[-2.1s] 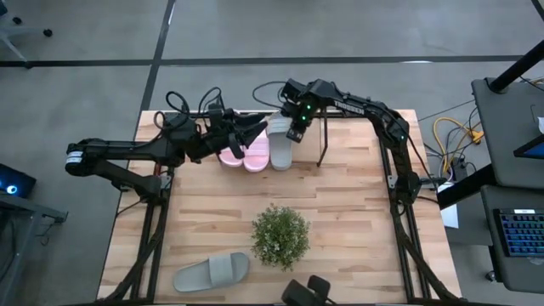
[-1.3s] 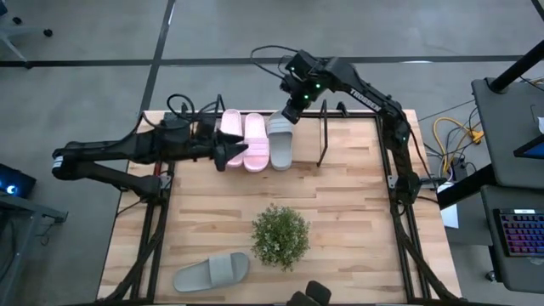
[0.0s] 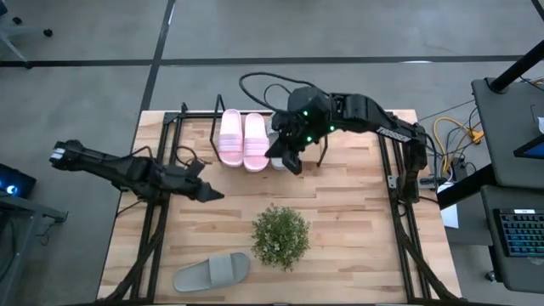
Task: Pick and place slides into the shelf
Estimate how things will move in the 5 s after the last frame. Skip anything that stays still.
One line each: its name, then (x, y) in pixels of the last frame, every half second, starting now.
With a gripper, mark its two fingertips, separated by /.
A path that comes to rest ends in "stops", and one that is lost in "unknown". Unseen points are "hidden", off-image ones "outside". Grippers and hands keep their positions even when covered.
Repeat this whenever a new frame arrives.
gray slide sandal: (212, 272) (212, 272) (212, 272) (212, 272) (212, 272) (212, 272) (213, 271) (214, 271) (215, 269) (217, 257) (220, 236)
robot's left gripper: (219, 194)/(223, 196) (217, 221)/(222, 223) (209, 248)/(215, 250) (202, 270)/(208, 272) (204, 270)/(210, 271) (210, 264)/(216, 264) (212, 263)/(219, 263) (219, 271)/(224, 271) (224, 270)/(224, 270) (228, 254)/(228, 254) (222, 239)/(222, 239)
robot's right gripper: (268, 156)/(268, 156) (259, 177)/(259, 177) (257, 187)/(257, 187) (258, 191)/(258, 191) (258, 194)/(258, 194) (258, 194)/(258, 194) (258, 196)/(258, 196) (258, 197)/(258, 197) (259, 198)/(259, 198) (260, 178)/(260, 178) (274, 170)/(274, 170)

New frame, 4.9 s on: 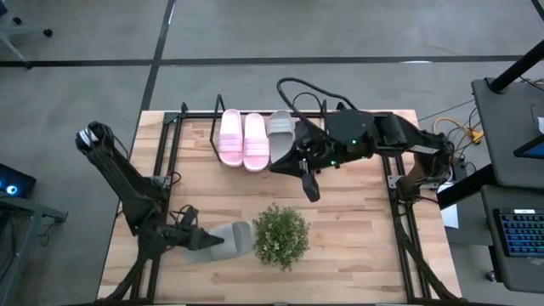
gray slide sandal: (218, 243) (226, 207) (233, 170) (245, 145) (264, 138) (281, 137) (287, 127) (293, 123) (300, 124) stops
robot's left gripper: (223, 242)/(223, 242) (226, 214)/(226, 214) (233, 169)/(233, 169) (242, 143)/(242, 143) (259, 134)/(259, 134) (278, 131)/(278, 131) (280, 117)/(280, 117) (289, 113)/(289, 113) (294, 116)/(294, 116) stops
robot's right gripper: (271, 169)/(271, 169) (278, 175)/(278, 175) (293, 168)/(293, 168) (298, 173)/(298, 173) (302, 174)/(302, 174) (300, 179)/(301, 173) (300, 179)/(301, 170) (299, 173)/(302, 164) (299, 172)/(302, 163) (298, 164)/(302, 156) (287, 169)/(290, 160)

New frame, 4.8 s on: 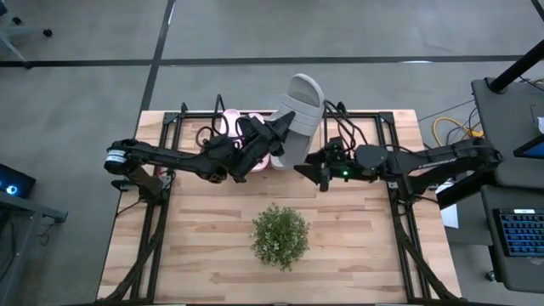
gray slide sandal: (300, 122) (301, 123) (301, 124) (302, 124) (304, 124) (309, 124) (313, 126) (316, 128) (317, 129) (318, 130) (318, 133)
robot's left gripper: (293, 113)/(293, 113) (295, 114)/(295, 114) (296, 117)/(296, 117) (297, 117)/(297, 117) (303, 121)/(303, 121) (304, 120)/(304, 121) (306, 122)/(304, 125) (311, 138)/(308, 142) (299, 154)/(297, 161) (293, 151)/(292, 159) (294, 152)/(292, 161)
robot's right gripper: (294, 166)/(298, 158) (285, 167)/(288, 160) (286, 165)/(288, 159) (287, 160)/(287, 159) (289, 159)/(289, 158) (292, 164)/(292, 163) (300, 163)/(300, 162) (306, 164)/(307, 163) (308, 168)/(309, 168) (308, 170)/(309, 170) (305, 172)/(305, 172)

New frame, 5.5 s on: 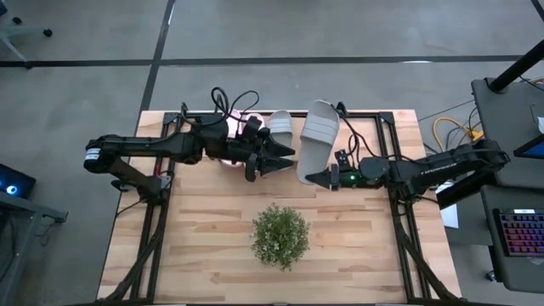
gray slide sandal: (317, 142) (315, 147) (314, 151) (312, 156) (306, 153) (304, 149) (302, 145) (304, 144) (306, 142) (309, 140) (303, 142)
robot's left gripper: (294, 152)/(292, 161) (294, 151)/(292, 161) (302, 158)/(304, 167) (285, 128)/(289, 136) (288, 129)/(291, 138) (288, 131)/(291, 140) (289, 133)/(291, 142) stops
robot's right gripper: (305, 177)/(305, 177) (307, 183)/(307, 184) (306, 186)/(306, 187) (307, 192)/(307, 193) (302, 188)/(303, 188) (296, 186)/(297, 186) (296, 177)/(297, 177) (295, 172)/(296, 173) (300, 172)/(301, 172) (301, 169)/(302, 170) (299, 174)/(300, 174)

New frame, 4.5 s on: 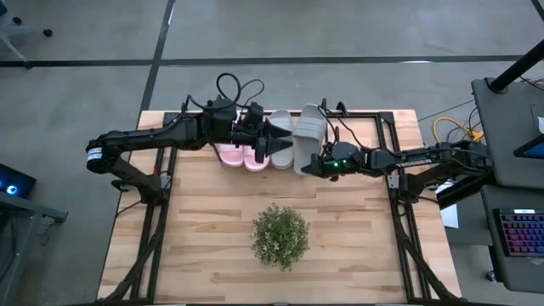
gray slide sandal: (309, 140) (303, 142) (299, 143) (300, 141) (299, 138) (299, 135) (298, 133) (298, 137) stops
robot's left gripper: (289, 134)/(292, 143) (286, 135)/(290, 145) (273, 134)/(280, 141) (274, 136)/(280, 150) (286, 134)/(291, 148) (290, 121)/(296, 136) (292, 123)/(298, 138) (294, 125)/(299, 140) (291, 119)/(296, 134) (291, 118)/(296, 133) (294, 120)/(296, 127)
robot's right gripper: (301, 169)/(302, 170) (299, 174)/(300, 174) (295, 176)/(296, 176) (295, 174)/(296, 175) (293, 171)/(294, 171) (291, 168)/(291, 169) (291, 169)/(291, 169) (292, 171)/(292, 171) (291, 174)/(291, 175) stops

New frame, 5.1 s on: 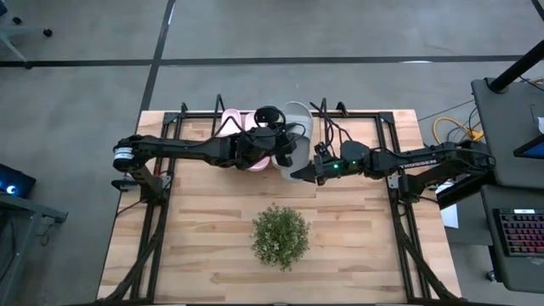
gray slide sandal: (296, 141) (295, 142) (295, 139) (299, 145) (303, 144) (306, 138) (309, 136) (308, 134) stops
robot's left gripper: (294, 122)/(295, 125) (294, 124)/(294, 124) (293, 123)/(293, 123) (296, 127)/(296, 127) (302, 126)/(302, 126) (302, 113)/(302, 113) (307, 118)/(307, 118) (306, 117)/(306, 117) (305, 115)/(305, 115) (303, 112)/(303, 115) (303, 111)/(304, 120)
robot's right gripper: (290, 175)/(291, 176) (290, 174)/(291, 176) (301, 167)/(303, 169) (321, 154)/(322, 157) (324, 147)/(323, 150) (329, 139)/(327, 141) (322, 140)/(320, 142) (318, 138)/(316, 139) stops

